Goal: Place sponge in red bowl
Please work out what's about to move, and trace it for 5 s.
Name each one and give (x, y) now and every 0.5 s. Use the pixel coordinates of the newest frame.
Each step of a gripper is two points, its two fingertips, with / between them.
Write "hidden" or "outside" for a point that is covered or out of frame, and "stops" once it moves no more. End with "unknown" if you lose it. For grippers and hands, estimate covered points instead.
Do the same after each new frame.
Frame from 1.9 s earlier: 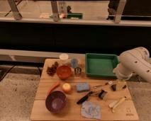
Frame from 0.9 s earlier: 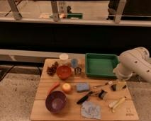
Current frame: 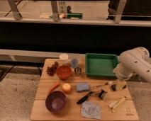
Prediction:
robot's right gripper: (118, 89)/(114, 71) (118, 89)/(114, 71) (118, 88)/(114, 71) (115, 87)/(111, 70) (112, 86)/(107, 69) (109, 85)/(104, 70) (106, 86)/(101, 70) (103, 86)/(98, 72) (100, 87)/(95, 72) (98, 87)/(93, 73) (96, 88)/(90, 74)

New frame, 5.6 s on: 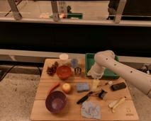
robot's right gripper: (93, 88)/(88, 75) (91, 89)/(86, 76) (89, 89)/(84, 76) (88, 90)/(83, 77) (87, 90)/(83, 77) (87, 91)/(82, 77) (87, 91)/(83, 78) (86, 91)/(82, 78) stops

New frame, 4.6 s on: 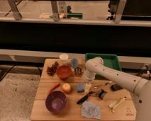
blue sponge: (83, 87) (83, 87) (83, 87) (83, 87) (83, 87) (83, 88) (83, 88) (83, 86) (82, 84) (82, 83) (80, 81)
robot's right gripper: (85, 91)/(81, 78) (85, 91)/(81, 78) (84, 92)/(80, 79) (83, 90)/(80, 81) (82, 86)/(82, 85) (83, 86)/(82, 85) (83, 86)/(82, 85) (82, 85)/(82, 84) (82, 83)/(82, 82) (82, 81)/(82, 80) (81, 79)/(81, 79)

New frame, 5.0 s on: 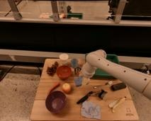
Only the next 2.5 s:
blue sponge: (80, 81) (79, 81) (77, 80) (75, 78) (73, 76) (73, 74)
robot's right gripper: (81, 79)/(81, 79) (79, 79)/(79, 78) (76, 79)/(76, 78) (75, 77)/(75, 76) (74, 74)/(74, 74) (74, 72)/(74, 71)

